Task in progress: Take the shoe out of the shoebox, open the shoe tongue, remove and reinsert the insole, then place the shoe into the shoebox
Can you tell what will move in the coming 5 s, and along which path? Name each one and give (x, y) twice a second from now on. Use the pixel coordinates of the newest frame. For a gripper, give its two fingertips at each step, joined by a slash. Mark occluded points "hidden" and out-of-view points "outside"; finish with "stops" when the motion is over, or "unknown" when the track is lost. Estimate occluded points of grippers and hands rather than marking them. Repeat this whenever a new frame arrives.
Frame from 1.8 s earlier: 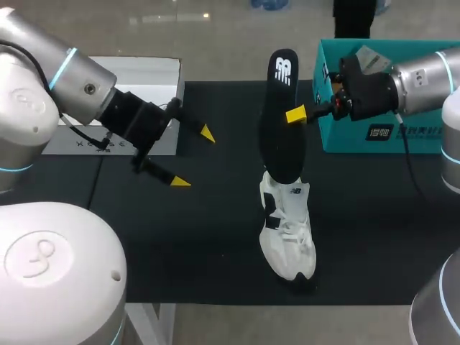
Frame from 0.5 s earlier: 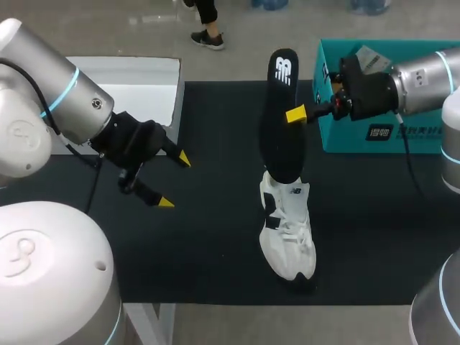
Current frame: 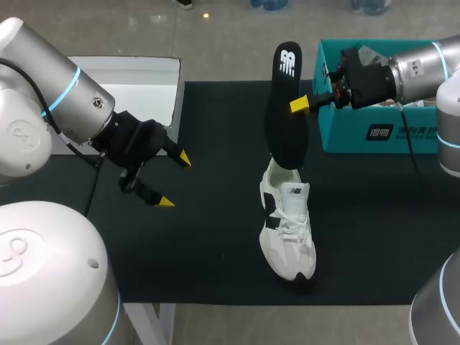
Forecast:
black insole: (287, 109) (284, 123) (287, 133) (288, 151) (287, 169) (286, 174) (285, 181) (283, 196) (284, 197) (283, 207) (284, 217)
robot's right gripper: (291, 110)/(291, 110) (288, 125)/(288, 125) (291, 134)/(292, 134) (291, 154)/(291, 154) (293, 178)/(293, 179) (290, 169)/(293, 171) (290, 166)/(290, 166) (284, 190)/(285, 191) (290, 168)/(291, 169) (287, 173)/(287, 173) (287, 196)/(287, 196)

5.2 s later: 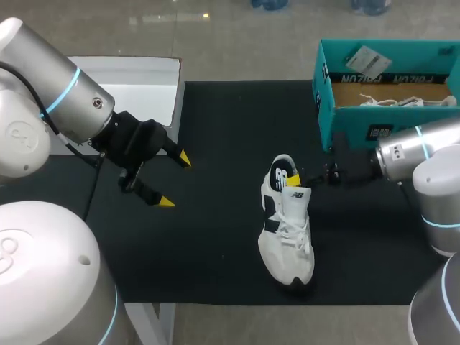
robot's right gripper: (287, 188)/(290, 189) (293, 150)/(306, 154) (278, 160)/(304, 169) (280, 167)/(289, 169) (282, 164)/(282, 164) (286, 157)/(286, 157) (278, 173)/(278, 173) (281, 174)/(281, 174) (278, 192)/(278, 192) (284, 184)/(284, 184) (289, 166)/(289, 166)

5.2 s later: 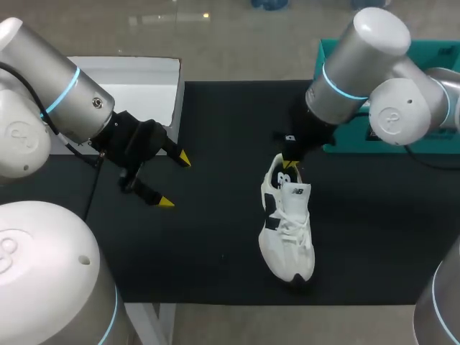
robot's right gripper: (284, 166)/(284, 166) (278, 190)/(278, 190) (280, 185)/(281, 185) (285, 190)/(285, 190) (281, 203)/(283, 203) (269, 195)/(292, 199) (269, 166)/(304, 168) (286, 193)/(300, 194) (284, 204)/(284, 204) (288, 193)/(288, 193) (299, 177)/(300, 177)

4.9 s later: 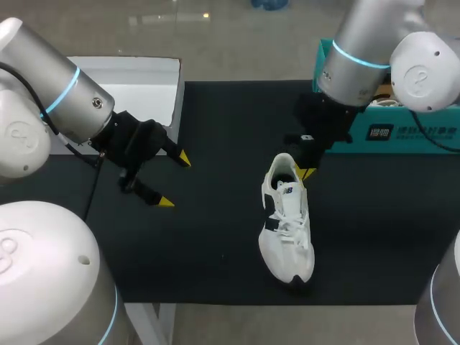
white sneaker: (287, 221) (287, 221) (287, 221) (287, 221) (287, 221) (287, 221) (287, 221) (287, 221) (287, 221) (298, 213) (311, 203)
black insole: (287, 224) (287, 224) (287, 224) (287, 224) (287, 224) (287, 224) (287, 224) (287, 224) (287, 224) (297, 216) (311, 207)
robot's right gripper: (300, 179)/(300, 179) (292, 171)/(304, 167) (287, 181)/(308, 166) (292, 167)/(297, 144) (299, 177)/(288, 148) (293, 169)/(287, 144) (287, 172)/(285, 148) (287, 178)/(286, 155) (286, 179)/(286, 156) (287, 174)/(287, 159) (284, 172)/(284, 169)

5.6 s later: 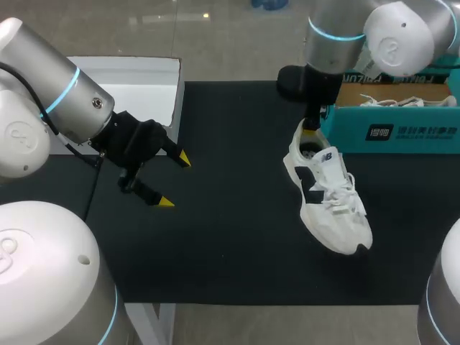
white sneaker: (328, 190) (353, 157) (359, 146) (374, 120) (414, 94) (441, 66) (445, 44) (443, 34) (411, 34) (380, 34) (380, 36)
black insole: (327, 196) (352, 163) (357, 153) (373, 127) (413, 100) (439, 71) (444, 53) hidden hidden hidden hidden
robot's right gripper: (308, 136)/(308, 132) (334, 92)/(334, 88) (337, 86)/(337, 83) (374, 60)/(375, 56) (419, 39)/(420, 36) (422, 14)/(422, 11) (423, 0)/outside outside outside outside outside

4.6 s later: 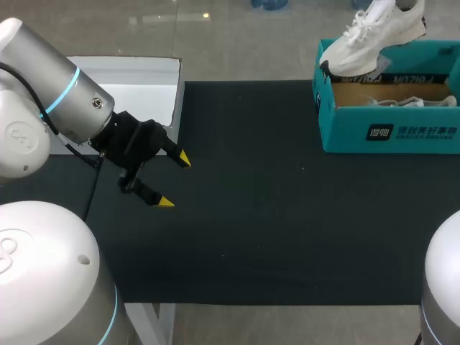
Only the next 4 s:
white sneaker: (374, 34) (381, 37) (389, 39) (397, 41) (403, 50) (405, 55) (401, 65) (396, 75) (392, 86)
robot's right gripper: outside outside (438, 10)/(442, 9) (453, 25)/(457, 26) outside (457, 40)/outside (451, 54)/(455, 54) (441, 73)/(444, 74) (436, 80)/(443, 81)

